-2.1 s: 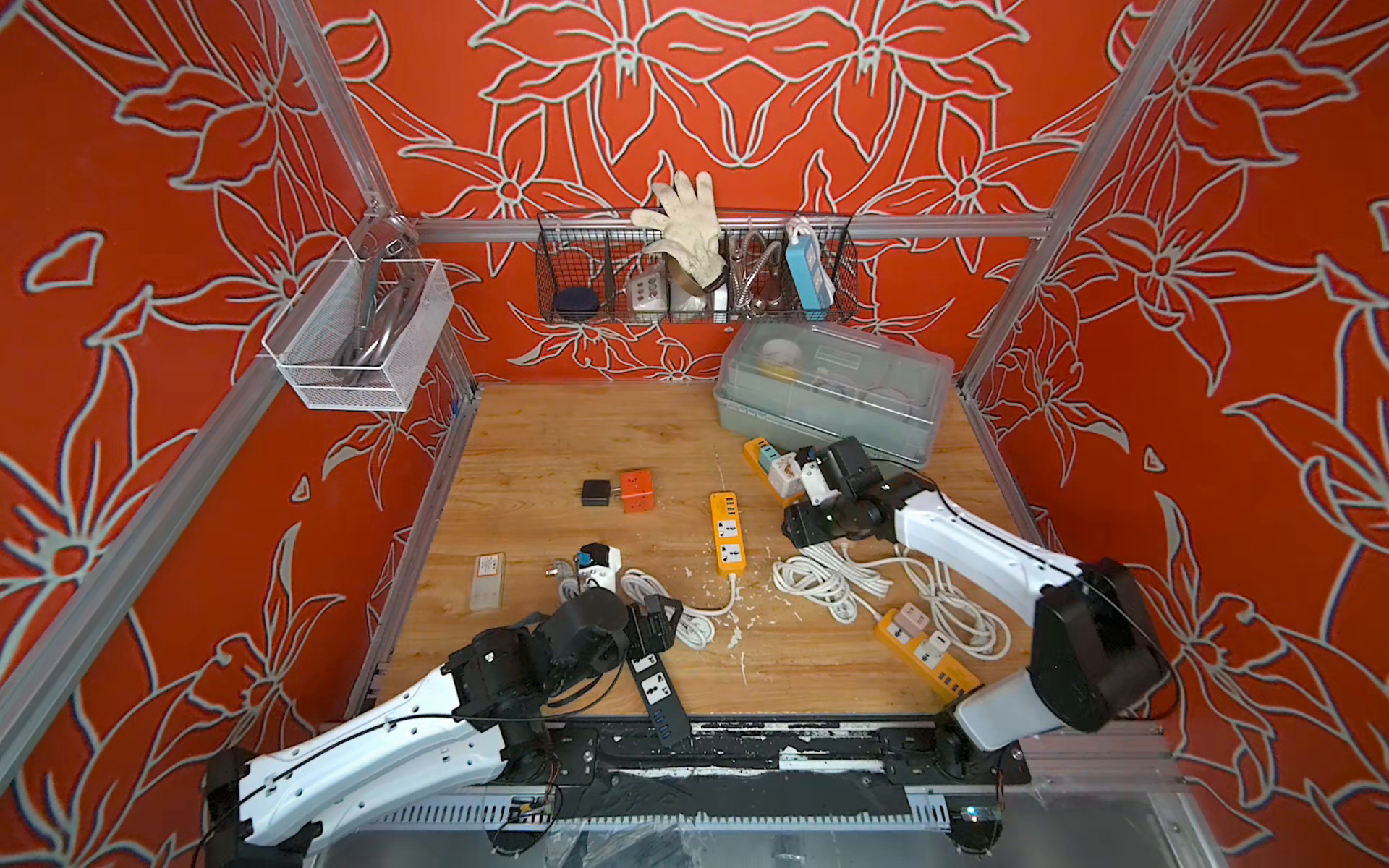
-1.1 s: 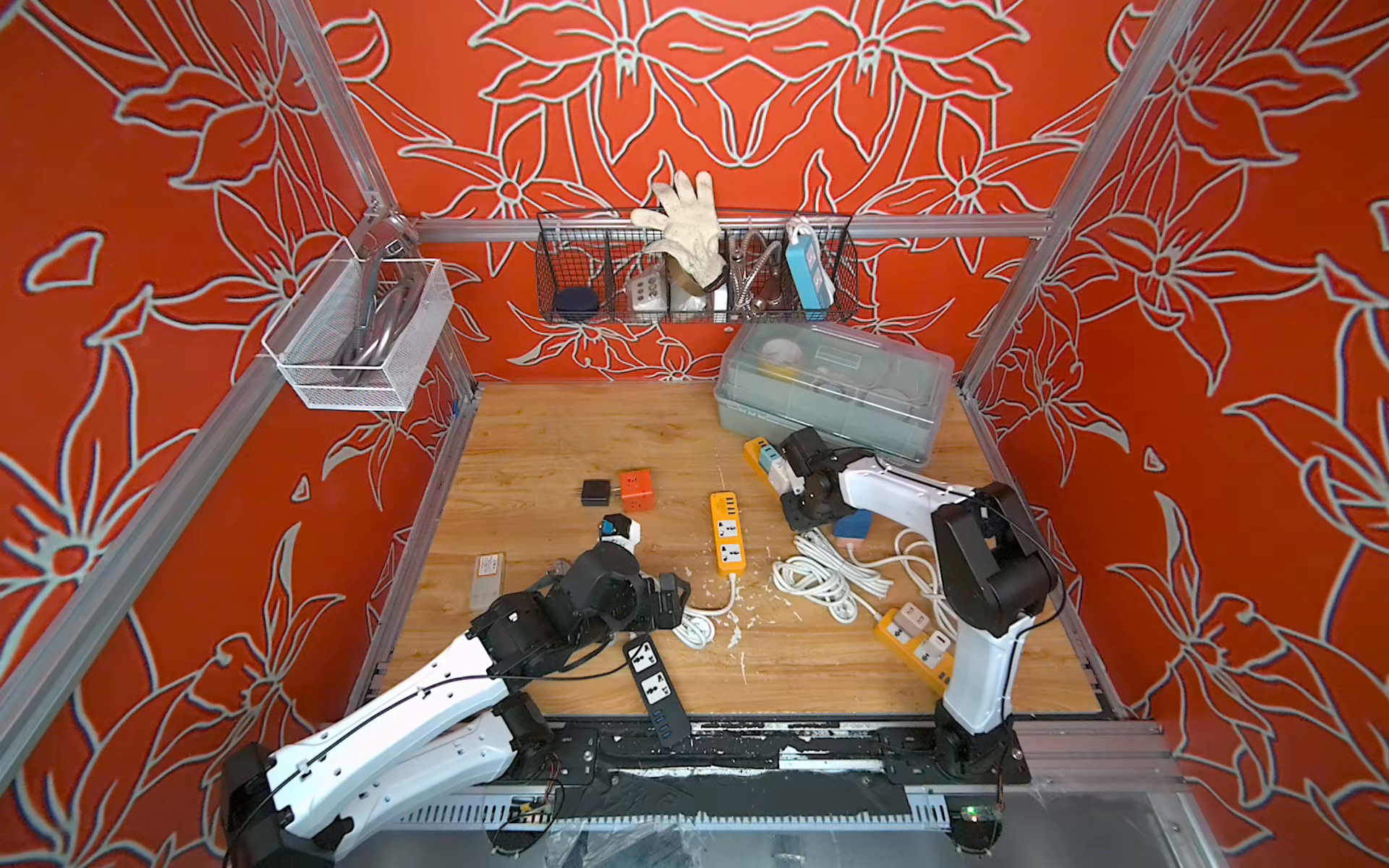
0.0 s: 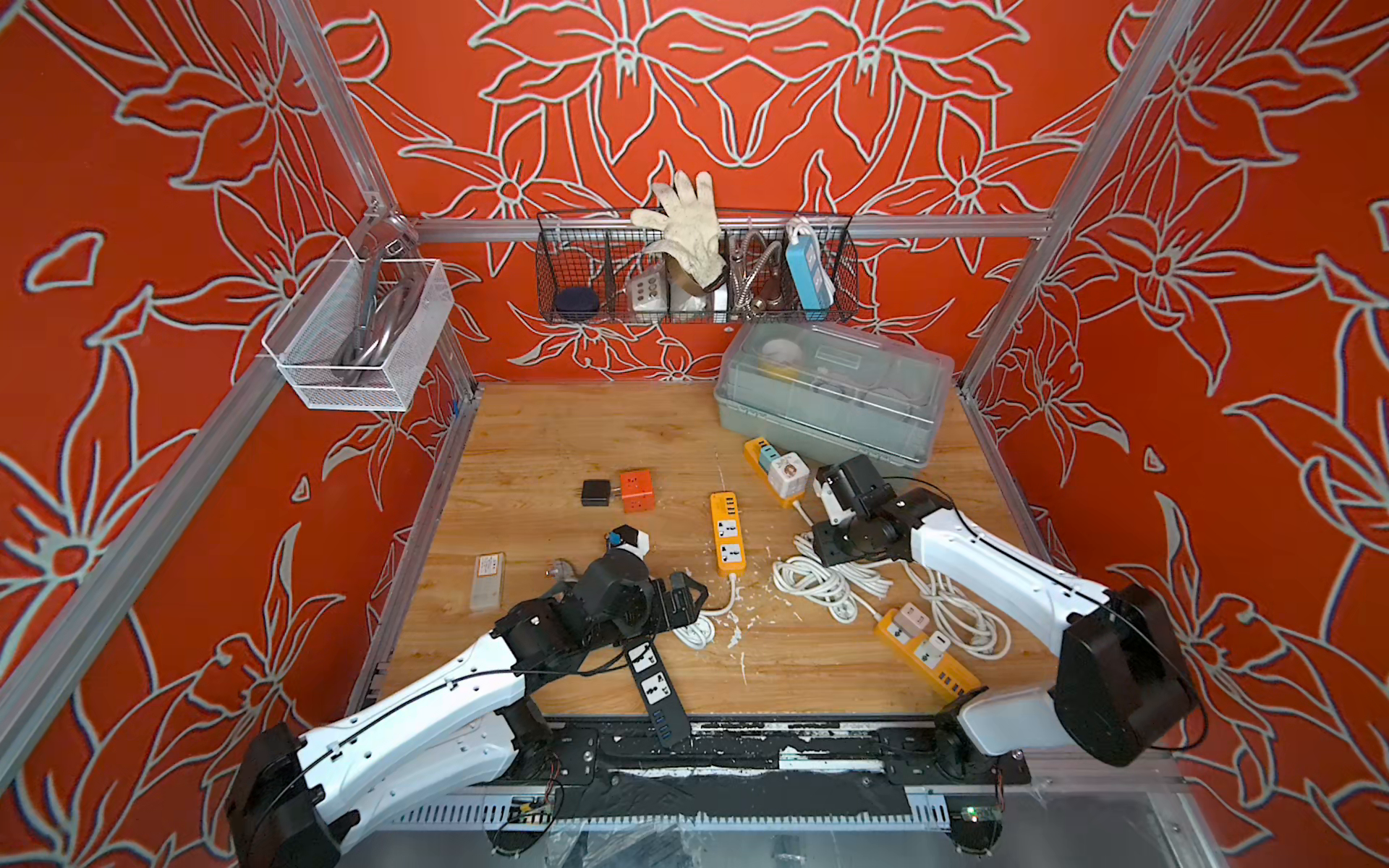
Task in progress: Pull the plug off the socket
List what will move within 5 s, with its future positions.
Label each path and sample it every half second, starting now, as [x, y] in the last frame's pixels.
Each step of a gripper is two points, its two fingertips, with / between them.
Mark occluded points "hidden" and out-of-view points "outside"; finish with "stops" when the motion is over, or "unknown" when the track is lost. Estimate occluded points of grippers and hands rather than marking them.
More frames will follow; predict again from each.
orange power strip: [777, 473] [777, 473] [775, 473] [773, 473] [773, 473] [771, 507] [771, 542] [774, 580] [776, 618] [770, 637] [764, 634]
white cube plug: [788, 473] [788, 473] [786, 471] hidden hidden hidden hidden hidden hidden [801, 635] [794, 631]
teal plug: [768, 458] [768, 458] [768, 458] [768, 458] [768, 456] [768, 492] [769, 531] [771, 572] [773, 613] [769, 635] [764, 631]
orange power strip: [929, 655] [929, 655] [929, 655] [929, 655] [929, 655] [947, 673] [963, 686] [976, 692] [990, 697] stops
pink plug: [911, 621] [911, 621] [911, 621] [911, 621] [911, 621] [926, 645] [940, 663] [953, 672] [965, 681] stops
robot's left gripper: [659, 604]/[705, 590] [683, 594]/[729, 584] [662, 589]/[708, 580] [654, 590]/[700, 581] [641, 593]/[688, 583] [647, 591]/[693, 580] [674, 597]/[713, 577] [681, 605]/[716, 580] [679, 615]/[711, 588] [685, 628]/[708, 604] [718, 625]/[733, 612]
robot's right gripper: [816, 547]/[840, 542] [789, 512]/[810, 509] [790, 518]/[818, 513] [778, 472]/[822, 459] [766, 476]/[798, 465] [771, 485]/[797, 475] [790, 579]/[817, 564] [789, 597]/[814, 577] [800, 640]/[806, 606] [787, 650]/[784, 615] [789, 651]/[789, 600]

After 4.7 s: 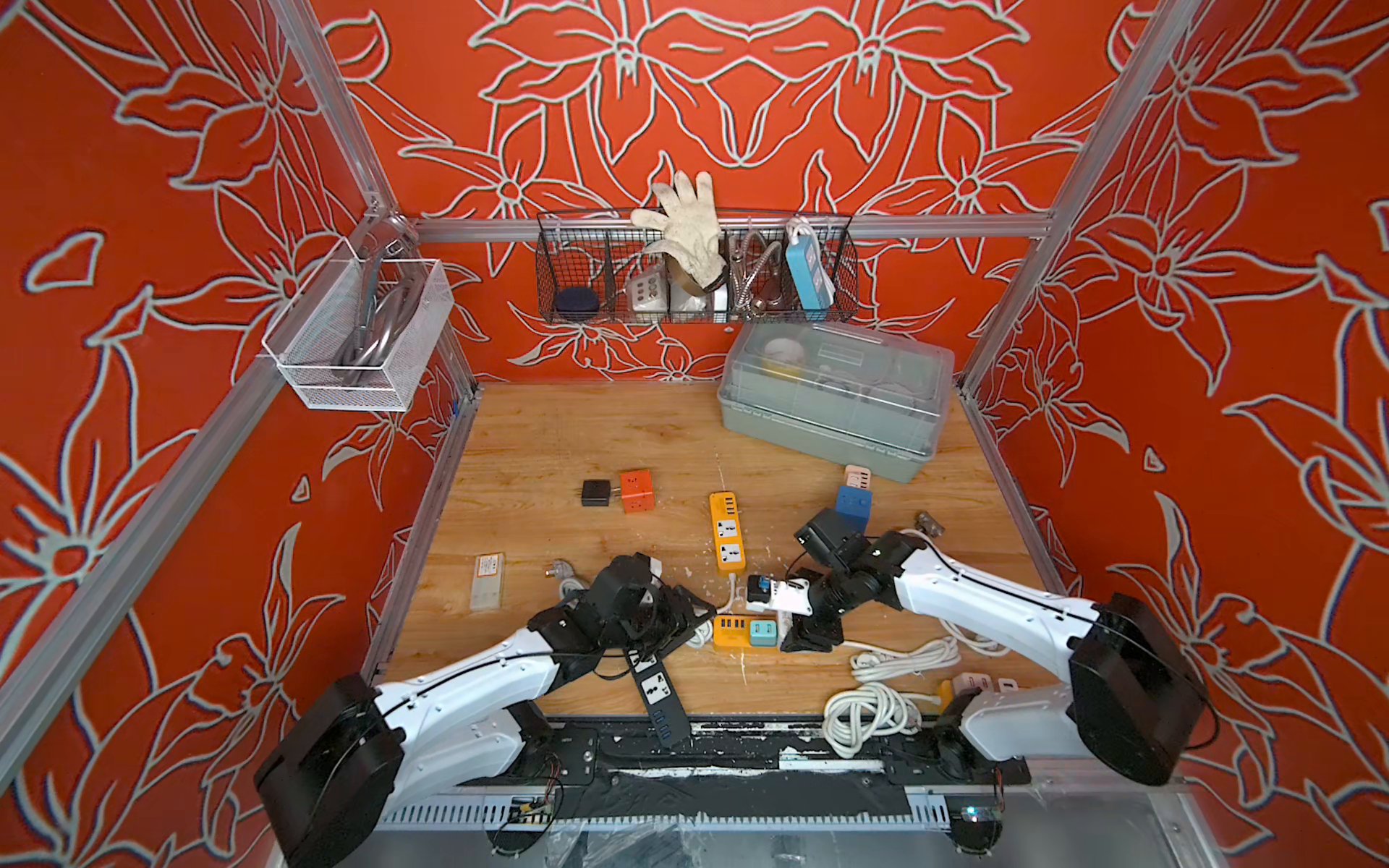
white cube plug: [794, 631] [794, 631] [794, 631] [794, 631] [794, 631] [796, 629] [796, 627] [799, 624] [801, 605] [807, 571] [737, 532]
robot's left gripper: [696, 631]/[715, 612] [720, 629]/[735, 616] [728, 632]/[742, 620] [721, 644]/[737, 630] [720, 655]/[737, 638] [723, 654]/[737, 635] [726, 651]/[738, 632] [729, 647]/[741, 629] [731, 642]/[743, 624] [713, 636]/[738, 614] [622, 570]/[666, 557]
robot's right gripper: [784, 647]/[782, 612] [784, 634]/[785, 581] [801, 646]/[796, 598] [801, 646]/[796, 604] [800, 646]/[795, 607] [801, 641]/[797, 603] [799, 638]/[801, 601] [800, 644]/[803, 606] [800, 647]/[807, 609] [808, 585]/[826, 550] [739, 531]/[756, 531]

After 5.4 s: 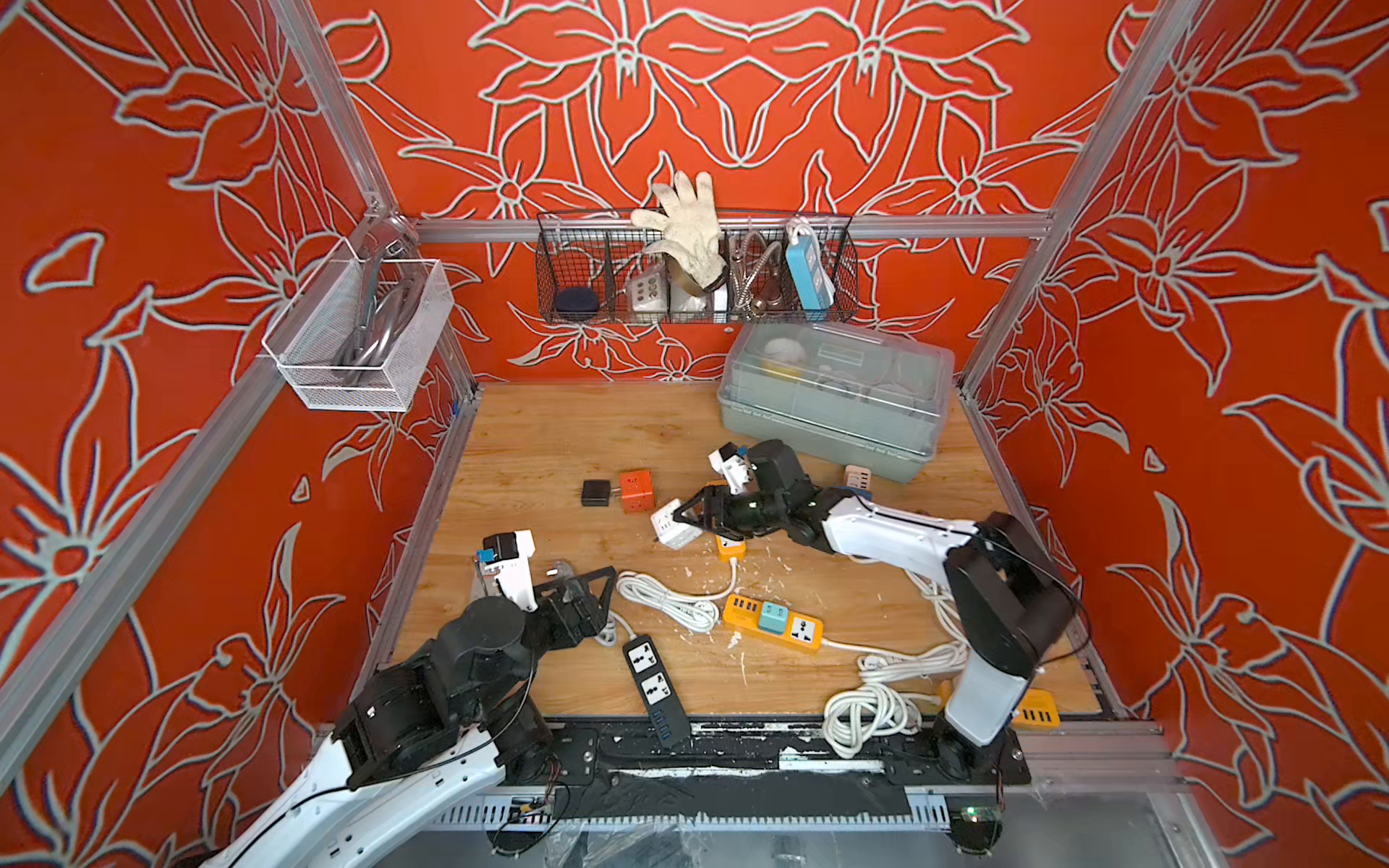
robot's left gripper: [568, 581]/[614, 570] [564, 588]/[610, 577] [592, 596]/[633, 583] [665, 616]/[700, 593] [700, 631]/[734, 600] [719, 638]/[741, 615] [734, 634]/[747, 615] stops
robot's right gripper: [674, 517]/[693, 524] [630, 521]/[652, 529] [662, 517]/[693, 509] [784, 608]/[811, 563] [782, 647]/[792, 587] [773, 635]/[774, 599] [770, 627]/[771, 605] [777, 609]/[781, 595] [772, 621]/[777, 605] [759, 614]/[766, 601] [759, 595]/[769, 583]

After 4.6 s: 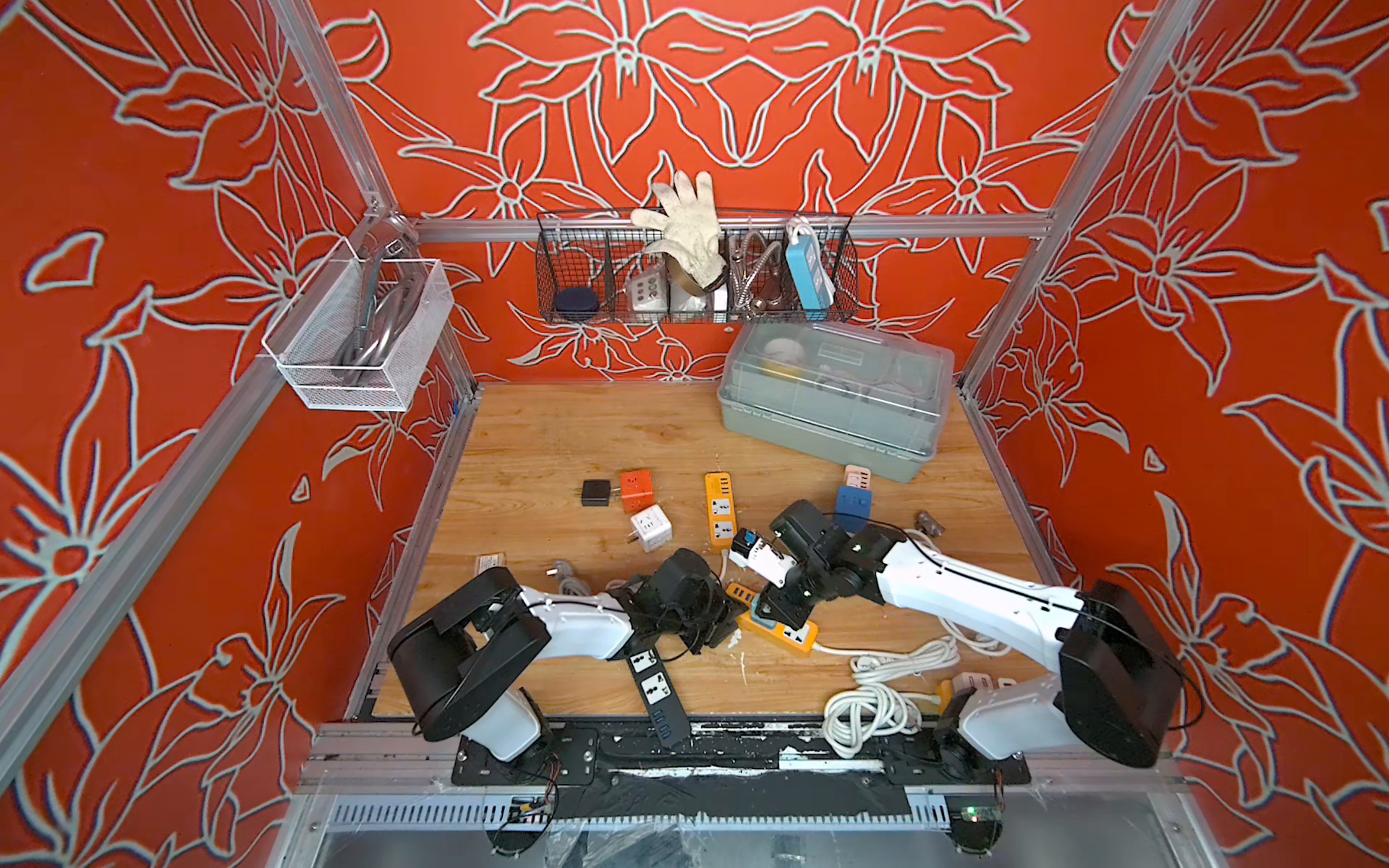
teal plug: [766, 610] [760, 592] [796, 549] [716, 538] [629, 534] [590, 552] [601, 553] hidden hidden [601, 551] [601, 551]
robot's left gripper: [738, 627]/[746, 611] [737, 630]/[745, 614] [719, 593]/[746, 576] [586, 558]/[636, 549] [563, 585]/[613, 573] [556, 590]/[606, 579] [597, 580]/[639, 572] [682, 590]/[718, 574] [682, 593]/[716, 576] [672, 600]/[705, 582] [666, 602]/[699, 585]
robot's right gripper: [758, 614]/[766, 602] [756, 596]/[766, 584] [796, 544]/[808, 542] [715, 527]/[722, 533] [620, 522]/[630, 525] [579, 543]/[596, 543] [641, 526]/[671, 509] [833, 586]/[864, 588] [868, 589]/[906, 596] [896, 570]/[937, 584] [958, 615]/[1020, 653]

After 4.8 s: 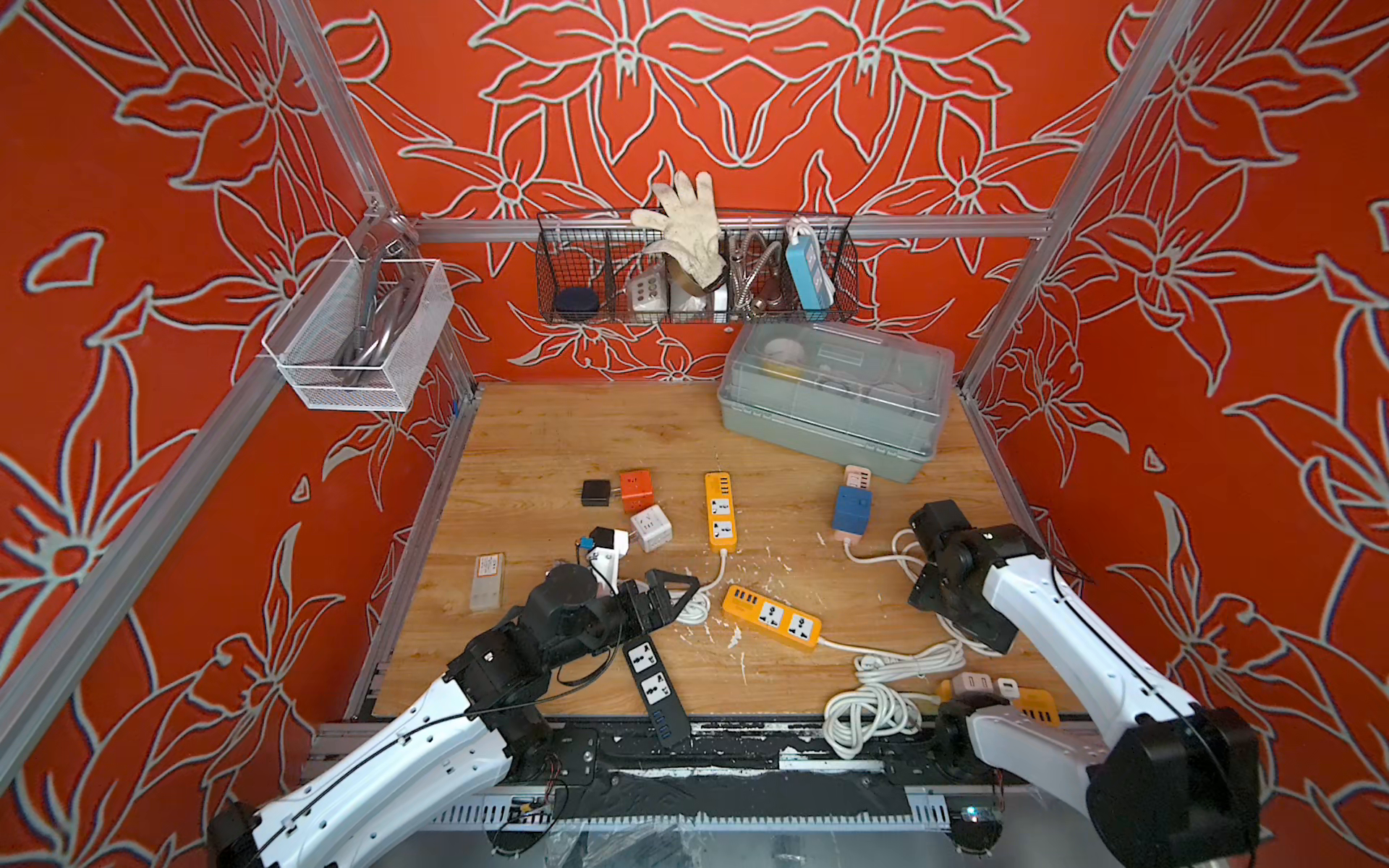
orange power strip: [773, 616] [773, 616] [764, 613] [731, 610] [681, 619] [672, 622] stops
orange power strip: [998, 701] [1000, 697] [982, 666] [923, 614] [841, 591] [832, 590] [831, 590] [830, 590] [840, 593] [846, 593] [828, 594]
pink plug: [972, 686] [971, 681] [956, 661] [906, 623] [836, 605] [828, 605] [827, 605] [827, 607] [842, 611] [851, 612] [837, 610]
pink socket with blue cube plug: [853, 501] [853, 501] [849, 501] [835, 498] [825, 495] stops
robot's left gripper: [665, 601]/[698, 584] [667, 605]/[701, 588] [668, 605]/[703, 587] [667, 605]/[703, 587] [667, 601]/[703, 583] [673, 598]/[709, 580] [693, 594]/[730, 575] [692, 589]/[727, 571] [692, 589]/[727, 571] [766, 604]/[798, 593] [749, 603]/[780, 586]
robot's right gripper: [937, 606]/[996, 637] [979, 641]/[1029, 694] [946, 636]/[975, 677] [896, 596]/[920, 618] [815, 588]/[841, 601] [821, 577]/[861, 573] [821, 586]/[854, 591] [815, 590]/[845, 599] [821, 598]/[841, 601] [844, 600]/[861, 604] [830, 610]/[845, 607]

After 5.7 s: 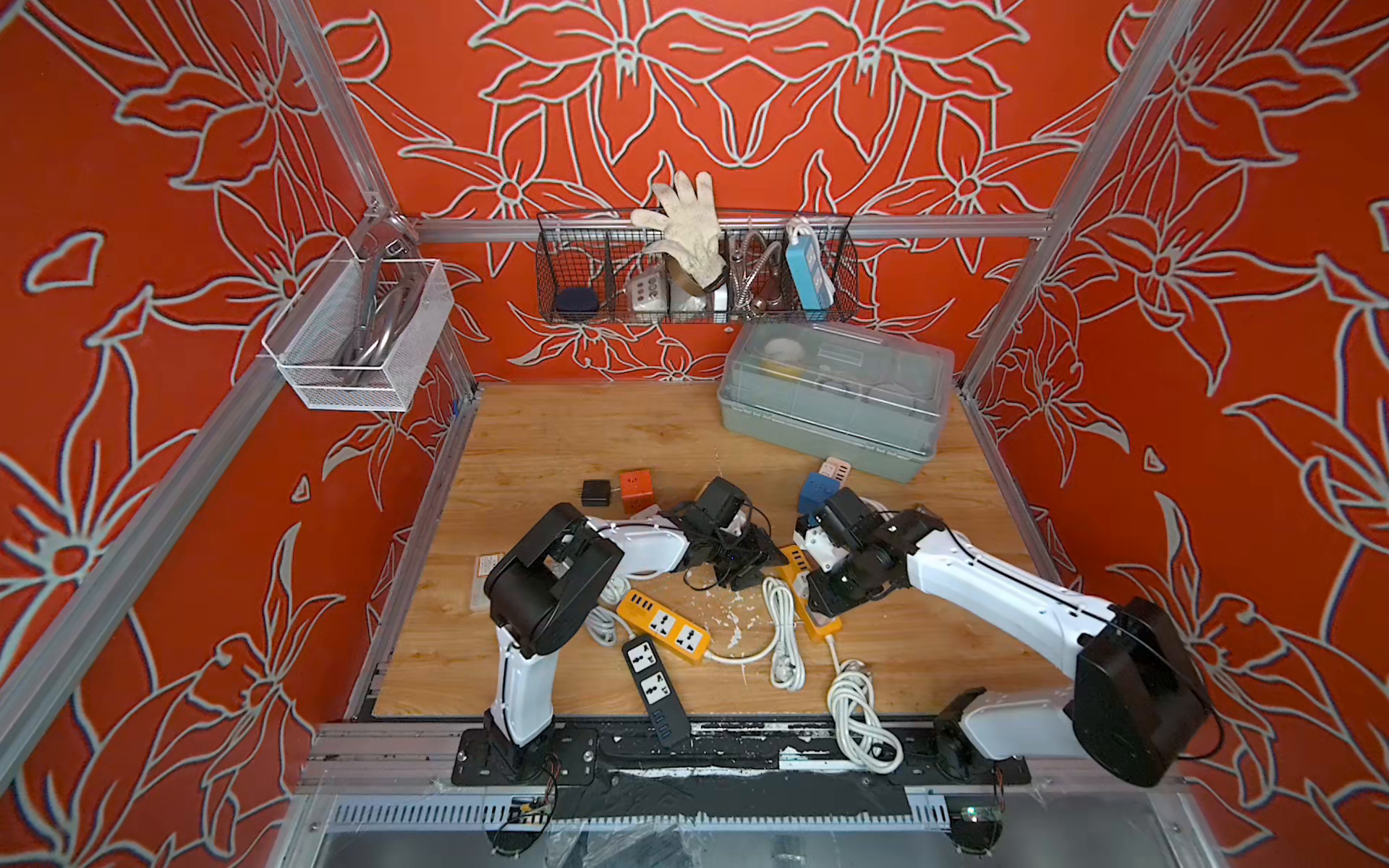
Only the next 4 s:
pink plug: [818, 605] [816, 605] [812, 607] [810, 606] [818, 587] [826, 558] [781, 546] [732, 536] [705, 560]
robot's left gripper: [767, 579]/[789, 562] [769, 586]/[789, 571] [769, 585]/[789, 570] [772, 582]/[788, 570] [772, 580]/[788, 570] [766, 542]/[794, 536] [628, 537]/[683, 540] [597, 559]/[649, 551] [593, 568]/[642, 553]
robot's right gripper: [811, 607]/[824, 601] [809, 603]/[823, 597] [801, 605]/[815, 599] [800, 605]/[814, 600] [809, 586]/[823, 584] [828, 553]/[840, 555] [782, 529]/[788, 536] [729, 519]/[738, 524] [695, 561]/[706, 562]

